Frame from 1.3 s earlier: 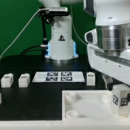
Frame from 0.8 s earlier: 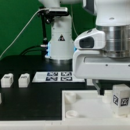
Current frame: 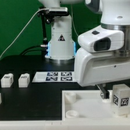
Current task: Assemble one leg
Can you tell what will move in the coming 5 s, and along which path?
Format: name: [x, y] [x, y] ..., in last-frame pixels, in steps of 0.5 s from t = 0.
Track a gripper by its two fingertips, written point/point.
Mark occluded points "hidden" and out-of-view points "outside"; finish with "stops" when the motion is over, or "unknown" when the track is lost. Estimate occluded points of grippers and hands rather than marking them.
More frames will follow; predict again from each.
gripper: [107, 98]/outside [114, 97]/[126, 94] [114, 96]/[127, 97] [115, 94]/[125, 99] [113, 93]/[129, 101] [106, 94]/outside [108, 98]/outside [108, 100]/outside [114, 98]/[125, 96] [115, 97]/[127, 97] [116, 96]/[128, 100]

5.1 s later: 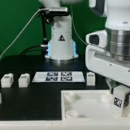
gripper: [117, 95]/[128, 100] [113, 94]/outside [109, 98]/outside [111, 101]/outside [111, 103]/[129, 94] [116, 100]/[125, 96] [115, 98]/[128, 99] [117, 98]/[129, 102] [116, 96]/outside [109, 97]/outside [109, 101]/outside

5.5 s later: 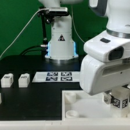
white table leg with tags: [120, 102] [120, 102] [121, 102] [121, 102] [120, 102] [120, 102] [120, 102] [120, 102] [120, 102] [120, 102] [107, 100]
white square tabletop with sockets: [94, 107] [94, 107] [94, 107] [94, 106] [94, 107] [94, 107] [94, 107] [94, 107] [94, 107] [93, 105] [84, 98]
gripper: [110, 102]/[127, 96] [114, 101]/[124, 97] [115, 98]/[128, 100] [118, 97]/[129, 102] [113, 95]/outside [108, 98]/outside [106, 102]/[129, 96] [108, 102]/[126, 96] [115, 100]/[126, 97] [115, 98]/[128, 100] [103, 95]/[114, 100]

